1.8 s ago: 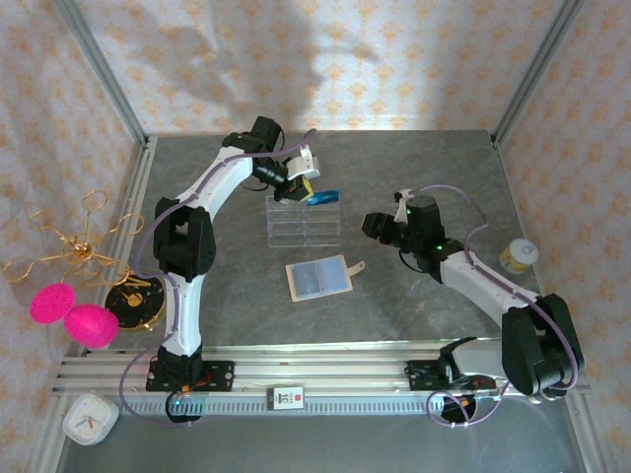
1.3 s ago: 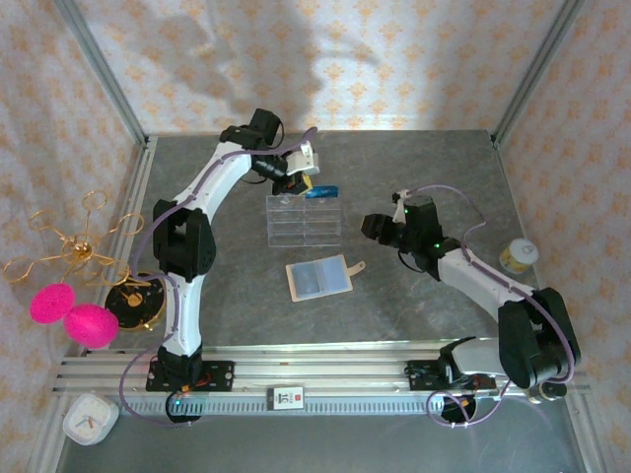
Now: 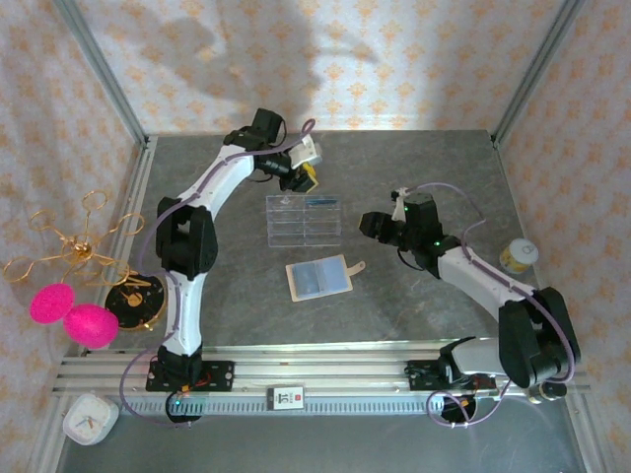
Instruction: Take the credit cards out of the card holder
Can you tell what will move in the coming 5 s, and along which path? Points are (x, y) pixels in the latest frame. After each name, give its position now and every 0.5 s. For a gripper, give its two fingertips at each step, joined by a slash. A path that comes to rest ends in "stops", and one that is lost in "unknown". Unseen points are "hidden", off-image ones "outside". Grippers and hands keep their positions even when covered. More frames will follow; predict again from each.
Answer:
beige card holder: (319, 278) (319, 278) (319, 278) (319, 278) (319, 278) (318, 278) (311, 285) (309, 289) (314, 291) stops
robot's left gripper: (313, 175)/(315, 184) (289, 151)/(301, 163) (288, 202)/(301, 209) (275, 220)/(287, 224) (270, 243)/(281, 244) (266, 256)/(276, 254) (274, 266)/(278, 265) (304, 274)/(304, 274) (332, 284)/(332, 284) (296, 289)/(296, 289) (295, 286)/(295, 286)
robot's right gripper: (362, 221)/(376, 224) (340, 218)/(343, 218) (327, 199)/(329, 200) (321, 193)/(331, 194) (312, 243)/(326, 240) (298, 282)/(312, 275) (309, 279)/(309, 279) (309, 280)/(316, 279) (338, 270)/(350, 272) (302, 278)/(309, 277) (308, 281)/(313, 281)

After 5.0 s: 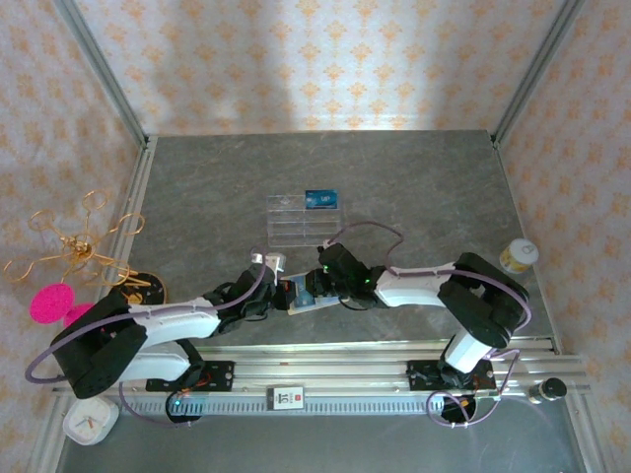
blue VIP card: (303, 292) (307, 289) (309, 288) (307, 288) (307, 288) (308, 287) (309, 286) (313, 286) (316, 285) (317, 284) (323, 284)
robot's left gripper: (295, 286)/(295, 286) (297, 288)/(297, 288) (298, 285)/(298, 285) (297, 288)/(298, 288) (301, 285)/(301, 285) (298, 286)/(298, 286) (299, 285)/(299, 285) (296, 283)/(296, 283) (308, 284)/(308, 284) stops
robot's right gripper: (308, 281)/(313, 281) (313, 282)/(316, 282) (321, 281)/(321, 281) (323, 280)/(327, 280) (317, 282)/(321, 282) (317, 283)/(319, 283) (320, 281)/(320, 281) (322, 278)/(329, 278) (322, 276)/(330, 276) (320, 277)/(324, 277) (330, 275)/(331, 275)

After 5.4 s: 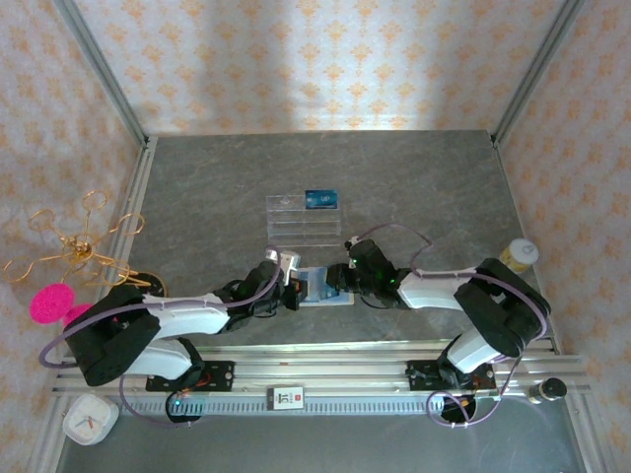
blue VIP card: (323, 284) (324, 284) (329, 284) (334, 284) (335, 283) (338, 269) (331, 250) (323, 243) (320, 241) (316, 239) (316, 234)
robot's left gripper: (308, 284)/(308, 284) (309, 287)/(309, 287) (307, 276)/(310, 277) (325, 285)/(325, 285) (327, 284)/(327, 284) (320, 267)/(325, 268) (312, 255)/(316, 259) (309, 249)/(311, 254) (310, 247)/(311, 250) (302, 246)/(306, 252) (302, 247)/(303, 249)
robot's right gripper: (328, 276)/(333, 276) (334, 276)/(334, 276) (346, 271)/(346, 271) (344, 277)/(344, 277) (337, 278)/(342, 279) (349, 262)/(349, 262) (336, 241)/(336, 241) (330, 238)/(330, 238) (327, 235)/(327, 235) (323, 232)/(323, 232) (318, 231)/(318, 231)

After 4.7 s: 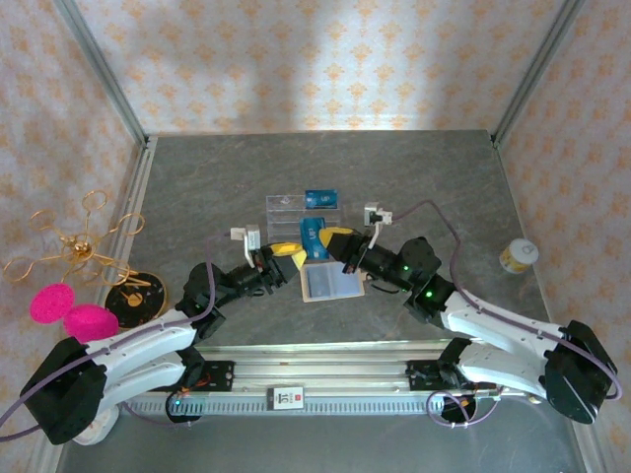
blue VIP card: (314, 238) (317, 230) (320, 222) (327, 201) (331, 183) (322, 190) (322, 191) stops
robot's left gripper: (301, 247)/(305, 252) (302, 246)/(303, 249) (310, 242)/(310, 242) (334, 200)/(334, 200) (320, 184)/(320, 184) (308, 187)/(308, 187) (310, 185)/(310, 185) (312, 190)/(312, 190) (312, 194)/(312, 194) (312, 192)/(312, 194) (318, 141)/(325, 154)
robot's right gripper: (322, 232)/(322, 232) (316, 229)/(316, 229) (339, 223)/(342, 222) (380, 233)/(382, 234) (385, 235)/(386, 235) (381, 228)/(383, 229) (380, 228)/(382, 229) (380, 228)/(381, 228) (379, 229)/(381, 230) (379, 229)/(381, 230) (363, 231)/(372, 234)

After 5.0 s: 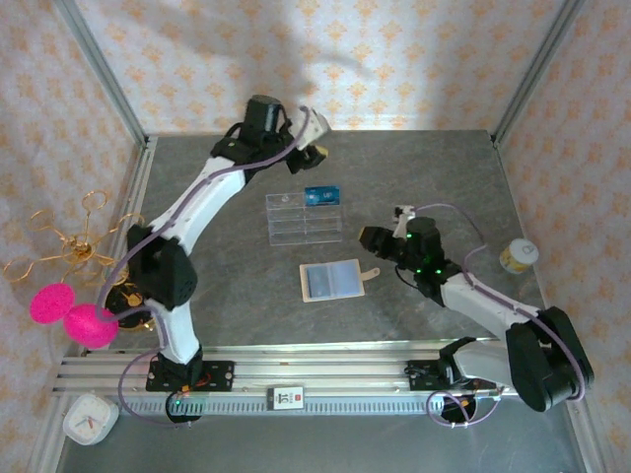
robot's left gripper: (318, 139)/(325, 152) (284, 176)/(304, 196) (292, 228)/(297, 231) (307, 273)/(307, 273) (320, 286)/(320, 286) (350, 290)/(350, 290) (316, 283)/(316, 283) (311, 288)/(311, 288) (315, 285)/(315, 285) (314, 281)/(314, 281) (317, 279)/(317, 279)
robot's right gripper: (362, 232)/(371, 235) (309, 269)/(322, 265) (314, 274)/(318, 272) (323, 278)/(323, 278) (324, 275)/(335, 276) (350, 262)/(362, 264) (335, 271)/(340, 272) (330, 279)/(333, 279) (334, 279)/(337, 279) (338, 280)/(338, 280) (342, 276)/(347, 277)

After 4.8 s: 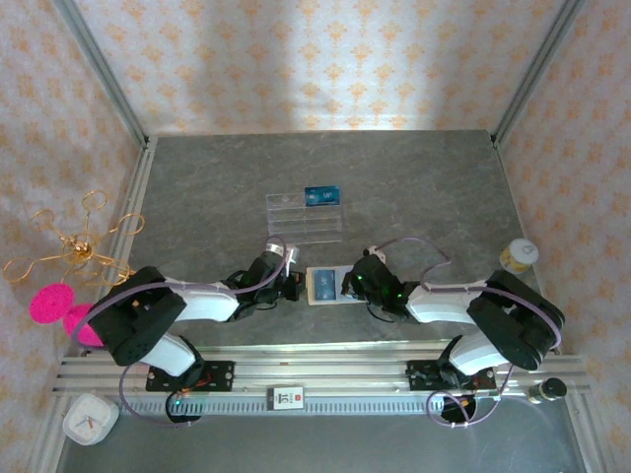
robot's left gripper: (305, 278)/(305, 278) (318, 283)/(319, 283) (318, 282)/(318, 282) (316, 279)/(316, 279) (314, 280)/(315, 280) (314, 280)/(314, 280) (314, 279)/(314, 279) (313, 282)/(313, 282) (310, 279)/(310, 279) (322, 276)/(324, 276) (321, 276)/(321, 276)
robot's right gripper: (347, 279)/(347, 279) (333, 276)/(338, 277) (333, 281)/(335, 282) (339, 279)/(339, 279) (334, 275)/(338, 276) (331, 276)/(335, 276) (330, 276)/(331, 276) (340, 276)/(340, 276) (340, 270)/(347, 272) (339, 275)/(344, 276) (339, 276)/(339, 276)

